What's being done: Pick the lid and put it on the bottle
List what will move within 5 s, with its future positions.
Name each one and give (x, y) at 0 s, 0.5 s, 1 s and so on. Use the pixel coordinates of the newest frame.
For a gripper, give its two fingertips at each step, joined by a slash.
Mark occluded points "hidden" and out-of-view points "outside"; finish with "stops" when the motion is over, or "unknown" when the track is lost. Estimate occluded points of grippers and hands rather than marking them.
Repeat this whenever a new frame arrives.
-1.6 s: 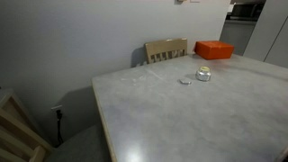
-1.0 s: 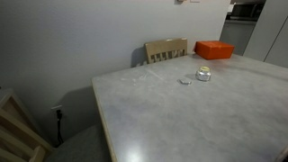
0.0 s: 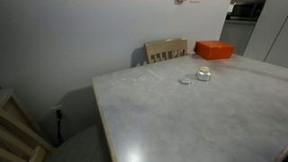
gripper: outside outside outside outside (278, 32)/(269, 29) (246, 43)/(233, 42) (236, 46)/(221, 45) (216, 74)/(198, 78) (219, 82)/(201, 85) (219, 76)/(202, 76) (214, 67)/(198, 69)

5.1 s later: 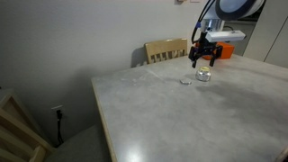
silver lid: (185, 81) (185, 81) (185, 81) (185, 81) (186, 81) (187, 81) (188, 81) (190, 76) (194, 64) (201, 63) (209, 63)
gripper: (210, 66)/(194, 67) (196, 66)/(181, 68) (192, 75)/(178, 77) (194, 82)/(179, 85) (194, 84)/(180, 85) (197, 82)/(182, 83) (196, 81)/(183, 82) (194, 81)/(183, 81) (200, 64)/(189, 65) (212, 55)/(200, 56) (214, 63)/(202, 64)

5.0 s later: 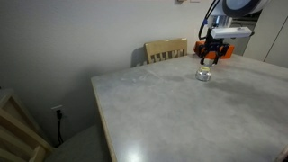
silver lid: (209, 63) (208, 65) (208, 67) (206, 67) (203, 67) (202, 67) (206, 65) (205, 65) (205, 66) stops
gripper: (214, 63)/(202, 64) (211, 69)/(200, 69) (212, 69)/(201, 68) (212, 68)/(200, 67) (207, 68)/(197, 67) (207, 68)/(196, 67) (212, 66)/(201, 65) (210, 66)/(199, 65) (210, 67)/(199, 67) (211, 69)/(200, 68) (212, 69)/(201, 69)

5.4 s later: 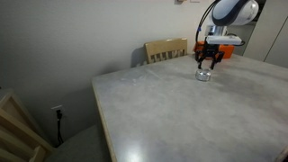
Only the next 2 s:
gripper: (211, 69)/(200, 69) (208, 69)/(197, 68) (208, 70)/(197, 70) (217, 61)/(201, 61) (230, 41)/(213, 40)

